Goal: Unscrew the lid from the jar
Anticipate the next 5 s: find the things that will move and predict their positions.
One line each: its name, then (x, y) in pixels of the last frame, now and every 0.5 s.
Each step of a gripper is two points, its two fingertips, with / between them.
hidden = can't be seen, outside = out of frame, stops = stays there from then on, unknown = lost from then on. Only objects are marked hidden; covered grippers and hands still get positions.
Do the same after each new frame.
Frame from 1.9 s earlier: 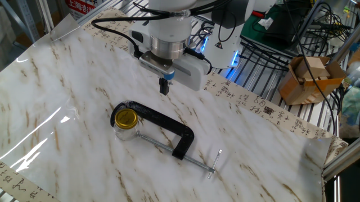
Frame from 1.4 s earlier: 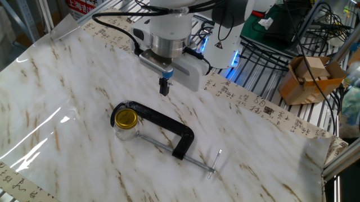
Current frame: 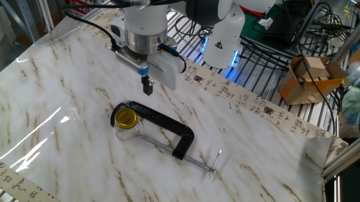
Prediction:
gripper: (148, 93)/(148, 93) (148, 93)/(148, 93) (147, 93)/(147, 93) (148, 93)/(148, 93) (148, 93)/(148, 93) (148, 92)/(148, 92) (140, 101)/(140, 101) (130, 117)/(130, 117) (126, 126)/(126, 126) stops

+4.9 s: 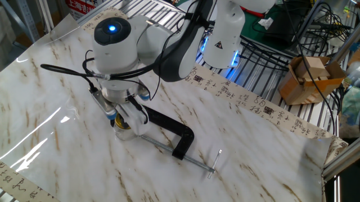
gripper: (125, 126)/(125, 126) (125, 125)/(125, 125) (122, 115)/(122, 115) (129, 114)/(129, 114) (129, 114)/(129, 114) (129, 114)/(129, 114) (121, 106)/(137, 122) (122, 105)/(135, 122) (124, 104)/(133, 123) (126, 103)/(130, 123) (128, 103)/(127, 123)

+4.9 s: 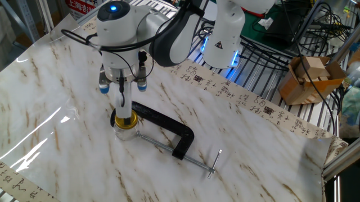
gripper: (128, 103)/(127, 123) (130, 103)/(125, 122) (132, 104)/(122, 122) (135, 106)/(119, 122) (137, 107)/(119, 123) (135, 109)/(119, 126) stops

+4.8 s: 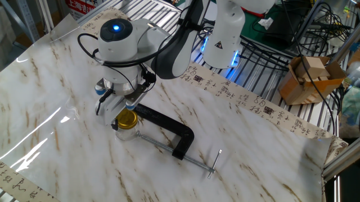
gripper: (132, 110)/(117, 128) (133, 109)/(119, 128) (133, 109)/(119, 128) (133, 109)/(119, 128) (133, 109)/(119, 128) (131, 111)/(120, 125) (129, 111)/(121, 126) (128, 110)/(124, 126) (127, 110)/(126, 126) (126, 110)/(130, 126) (125, 111)/(133, 126)

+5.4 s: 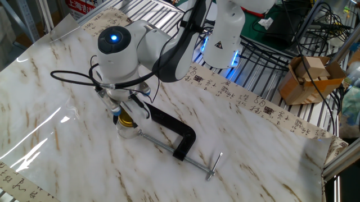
gripper: (124, 111)/(134, 125) (122, 113)/(136, 124) (121, 114)/(137, 123) (121, 114)/(137, 123) (121, 113)/(141, 126) (122, 108)/(140, 123) (123, 104)/(138, 122) (127, 101)/(137, 121) (130, 100)/(135, 121) (133, 99)/(133, 120) (136, 99)/(131, 119)

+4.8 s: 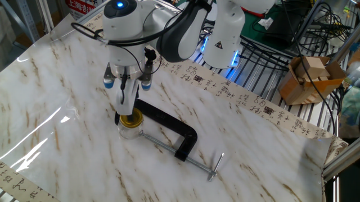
gripper: (135, 99)/(132, 120) (138, 100)/(129, 119) (139, 102)/(126, 119) (140, 108)/(122, 122) (140, 112)/(122, 126) (140, 112)/(122, 126) (140, 112)/(123, 127) stops

